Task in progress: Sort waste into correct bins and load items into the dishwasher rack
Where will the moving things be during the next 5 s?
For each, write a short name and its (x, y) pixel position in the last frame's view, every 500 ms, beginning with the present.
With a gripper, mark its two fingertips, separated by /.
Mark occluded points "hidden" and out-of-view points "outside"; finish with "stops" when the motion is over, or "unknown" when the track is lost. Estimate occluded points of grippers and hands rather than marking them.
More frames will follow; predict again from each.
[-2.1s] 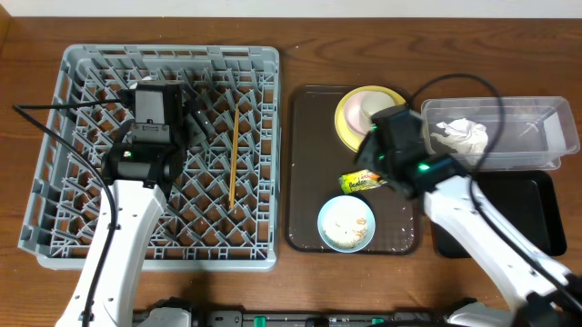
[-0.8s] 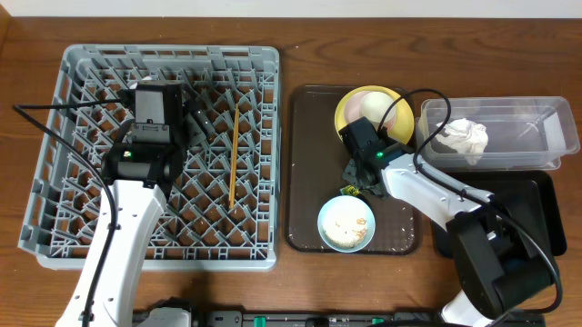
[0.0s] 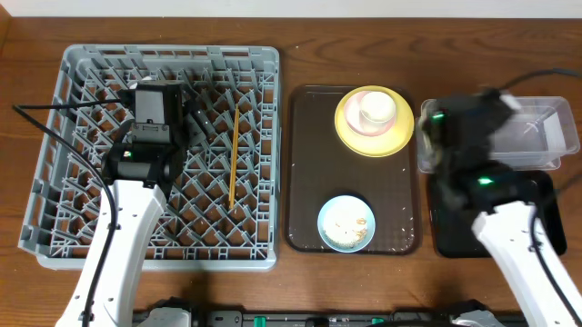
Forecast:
robot's right gripper: (454, 113)/(454, 113) (552, 122)/(552, 122) (527, 131)/(527, 131) (526, 130)/(526, 132) (521, 128)/(525, 138) (494, 111)/(512, 125) (413, 115)/(423, 118) (325, 171)/(330, 168) (313, 221)/(320, 216) (319, 232)/(325, 227) (323, 239)/(330, 235)

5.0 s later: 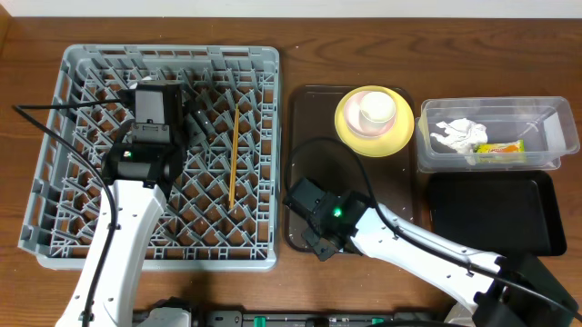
light blue bowl: (346, 223) (346, 223) (360, 212) (392, 191) (392, 193) (392, 197) (403, 186) (447, 177) (490, 167) (501, 162) (494, 165)
rice and food scraps: hidden hidden hidden hidden hidden hidden (403, 192) (448, 184) (493, 177) (500, 182) (489, 194)
robot's right gripper: (323, 239)/(330, 235) (320, 245)/(331, 237) (340, 232)/(343, 230) (369, 204)/(375, 203) (368, 206)/(372, 205) (366, 203)/(366, 203) (378, 183)/(378, 183) (452, 163)/(452, 163) (492, 151)/(492, 151) (511, 142)/(511, 142) (500, 151)/(500, 151)

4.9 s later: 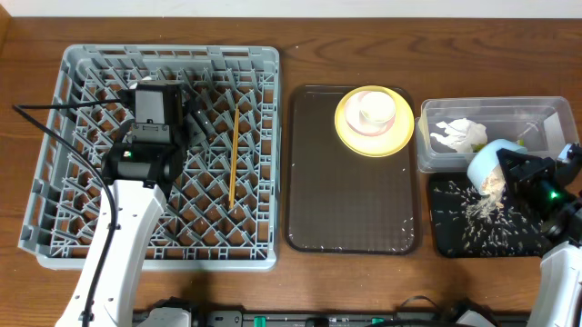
light blue bowl: (495, 165) (491, 163) (483, 165) (480, 163) (480, 162) (482, 160) (491, 156) (491, 155) (486, 159) (455, 148) (409, 142)
rice and food scraps: (490, 193) (486, 197) (479, 202) (474, 206) stops
robot's right gripper: (501, 151)/(501, 151) (496, 152)/(496, 152) (492, 155)/(492, 155) (492, 153)/(492, 153) (493, 151)/(493, 151) (494, 151)/(494, 151) (505, 145)/(505, 145) (503, 147)/(503, 147) (500, 149)/(500, 149) (497, 143)/(497, 143) (419, 135)/(419, 135)

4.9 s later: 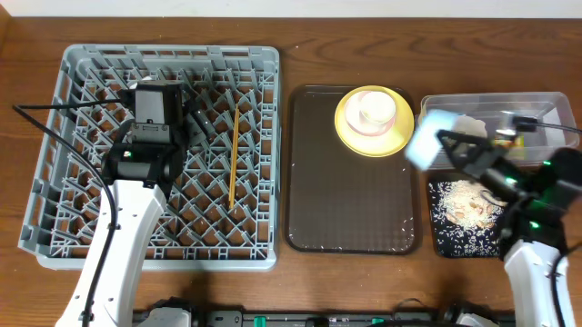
light blue bowl: (430, 139) (363, 155) (352, 174) (339, 184) stops
robot's left gripper: (161, 120)/(201, 99) (161, 120)/(201, 99) (161, 120)/(201, 99) (161, 120)/(201, 99) (161, 120)/(201, 99) (161, 120)/(201, 99) (161, 120)/(201, 99) (161, 120)/(201, 99) (198, 136)/(225, 123) (320, 149)/(334, 150) (366, 188)/(378, 192)
robot's right gripper: (438, 133)/(438, 133) (335, 168)/(335, 168) (333, 184)/(333, 184) (322, 194)/(338, 189) (362, 130)/(395, 130) (519, 82)/(565, 113) (526, 98)/(571, 131) stops

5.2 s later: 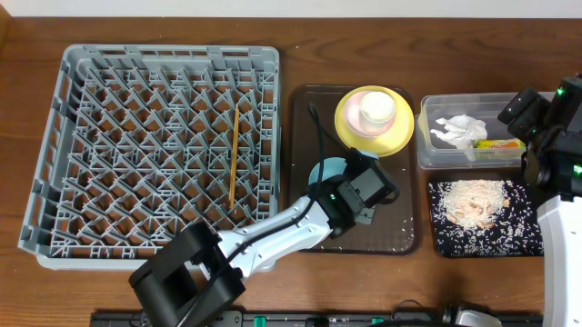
light blue bowl: (336, 183) (336, 183) (331, 188) (343, 112) (236, 27) (253, 60) (257, 78) (251, 87) (253, 86) stops
robot's left gripper: (366, 188)/(378, 193) (367, 189)/(379, 194) (369, 193)/(371, 194) (376, 108)/(377, 109) (236, 8)/(236, 8) (259, 46)/(259, 45) (257, 53)/(256, 44) (224, 59)/(219, 38) (207, 60)/(200, 38) (204, 28)/(203, 3) (284, 58)/(320, 54)

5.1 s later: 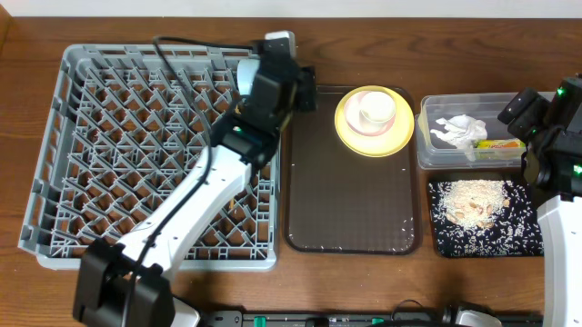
light blue bowl: (256, 84) (256, 84) hidden hidden (245, 76) (245, 76) hidden (245, 76) stops
robot's left gripper: (301, 58)/(322, 57) (281, 73)/(284, 73) (263, 71)/(266, 71) (273, 68)/(275, 68) (260, 66)/(262, 66) (307, 45)/(309, 45) (328, 66)/(341, 67) (349, 128)/(366, 130) (349, 137)/(361, 138) (350, 134)/(360, 132) (348, 131)/(358, 129)

